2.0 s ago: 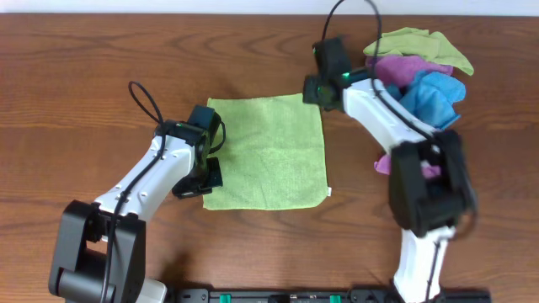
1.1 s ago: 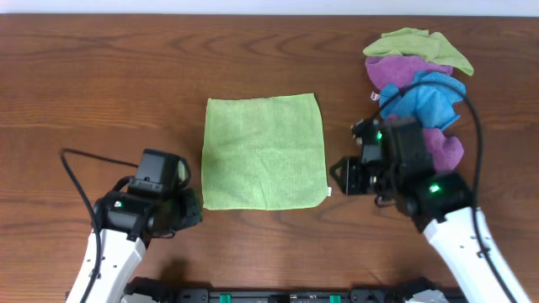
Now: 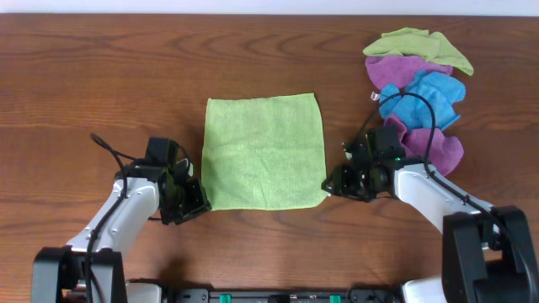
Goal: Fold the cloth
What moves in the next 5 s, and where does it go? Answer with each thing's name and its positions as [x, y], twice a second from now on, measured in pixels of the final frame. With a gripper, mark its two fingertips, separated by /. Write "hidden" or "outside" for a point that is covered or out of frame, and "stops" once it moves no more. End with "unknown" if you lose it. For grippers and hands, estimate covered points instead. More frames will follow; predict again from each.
robot's left gripper: [200, 213]/[210, 208] [201, 212]/[213, 207] [198, 204]/[210, 199] [208, 198]/[213, 196] [213, 206]/[218, 204] [214, 209]/[223, 204] [218, 206]/[219, 205] [200, 212]/[201, 211] [197, 209]/[197, 209] [196, 209]/[197, 209] [196, 188]/[196, 187]
robot's right gripper: [323, 187]/[334, 190] [322, 190]/[332, 192] [322, 190]/[332, 192] [322, 190]/[331, 192] [321, 190]/[332, 193] [321, 190]/[331, 193] [321, 190]/[329, 192] [322, 191]/[329, 193] [313, 196]/[323, 198] [316, 204]/[316, 205] [311, 198]/[311, 198]

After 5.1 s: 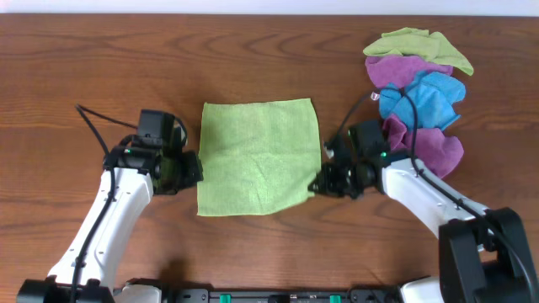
light green cloth: [259, 157] [257, 154] [257, 154] [257, 155] [257, 157] [260, 147] [261, 139] [264, 128] stops
robot's left gripper: [196, 176]/[196, 175] [186, 199]/[202, 194] [195, 217]/[211, 210] [205, 216]/[205, 216] [200, 214]/[200, 214] [197, 184]/[198, 183] [204, 146]/[204, 145] [207, 121]/[207, 121] [199, 125]/[199, 125] [205, 134]/[206, 134] [205, 138]/[213, 136]
robot's right gripper: [309, 187]/[309, 187] [308, 176]/[308, 176] [308, 176]/[308, 176] [308, 176]/[308, 176] [311, 185]/[311, 185] [319, 169]/[319, 169] [313, 142]/[313, 142] [316, 116]/[316, 116] [311, 115]/[311, 115] [314, 119]/[314, 119] [317, 114]/[322, 116]

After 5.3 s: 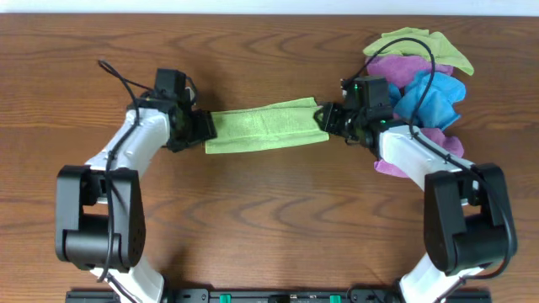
light green cloth: [266, 127] [266, 127] [266, 127] [263, 131] [259, 136] [256, 139] [253, 142] [253, 142] [253, 142] [278, 143] [307, 141]
robot's left gripper: [193, 140]/[215, 132] [210, 114]/[211, 114] [216, 126]/[217, 126] [215, 132]/[215, 132] [215, 123]/[216, 123] [210, 136]/[210, 136] [205, 146]/[205, 146] [206, 147]/[206, 147] [206, 147]/[206, 147] [181, 115]/[182, 115] [153, 164]/[154, 164]
robot's right gripper: [316, 115]/[324, 118] [320, 102]/[320, 102] [316, 120]/[316, 120] [316, 134]/[316, 134] [310, 140]/[310, 140] [314, 142]/[314, 142] [316, 132]/[340, 139] [298, 141]/[315, 148] [299, 147]/[301, 148] [326, 151]/[326, 151] [346, 139]/[346, 139]

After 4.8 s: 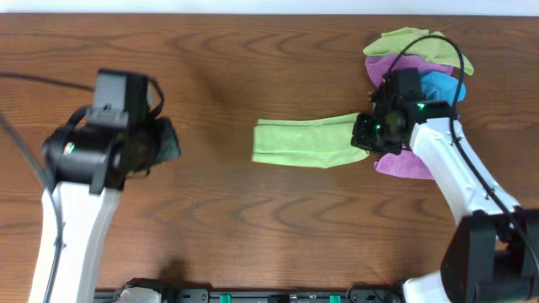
light green cloth: [311, 141] [300, 141] [289, 138] [276, 136] [272, 136] [270, 136] [269, 135] [269, 135] [269, 135] [269, 135] [262, 136]
robot's left gripper: [160, 146]/[161, 146] [151, 177]/[151, 177] [159, 184]/[160, 184] [162, 186]/[163, 185] [162, 185]/[163, 185] [163, 181]/[166, 180] [170, 184]/[173, 183] stops
robot's right gripper: [358, 140]/[358, 140] [317, 140]/[317, 140] [297, 126]/[297, 126] [275, 137]/[275, 137] [249, 139]/[267, 138] [251, 144]/[265, 142] [252, 146]/[269, 140] [253, 148]/[270, 142] [260, 146]/[265, 144] [259, 137]/[259, 137] [236, 132]/[236, 132]

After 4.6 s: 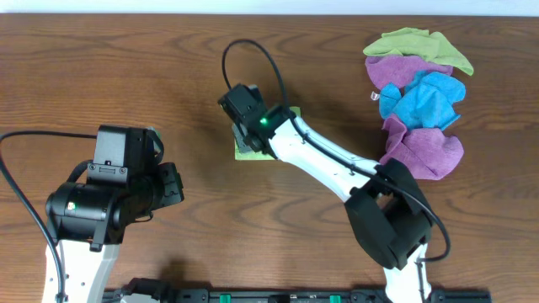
light green cloth: [269, 135] [260, 137] [252, 139] [253, 139] [253, 139] [244, 141] [238, 143] [236, 144] [215, 134] [161, 112] [108, 89]
robot's left gripper: [170, 184]/[174, 183] [171, 181]/[174, 180] [185, 160]/[192, 157] [197, 149]/[221, 139] [212, 147]/[238, 134] [210, 155]/[237, 142] [190, 146]/[216, 135] [202, 147]/[224, 137] [222, 152]/[229, 150] [182, 123]/[182, 123] [93, 99]/[93, 98]
robot's right gripper: [253, 129]/[253, 129] [235, 132]/[235, 132] [245, 142]/[253, 139] [299, 123]/[299, 123] [288, 133]/[288, 133] [270, 139]/[270, 139] [268, 140]/[268, 140] [264, 138]/[264, 138] [262, 137]/[262, 137] [315, 128]/[315, 128] [309, 138]/[309, 138]

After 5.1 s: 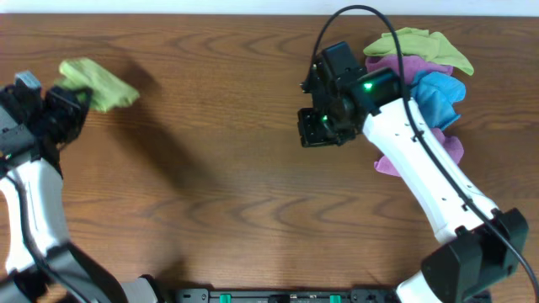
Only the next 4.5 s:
light green cloth: [97, 85] [125, 62] [122, 61] [134, 70] [134, 76] stops
robot's left gripper: [87, 85]/[87, 84] [119, 61]/[119, 60] [113, 67]/[113, 66] [127, 89]/[125, 72] [111, 117]/[114, 83] [94, 143]/[125, 117] [127, 212]/[178, 217] [141, 247]/[185, 241] [125, 224]/[172, 218] [125, 184]/[174, 192]
robot's right gripper: [304, 139]/[304, 139] [299, 131]/[299, 131] [296, 133]/[296, 133] [292, 135]/[292, 135] [288, 140]/[288, 140] [334, 160]/[352, 154] [379, 230]/[415, 212] [364, 239]/[410, 219] stops

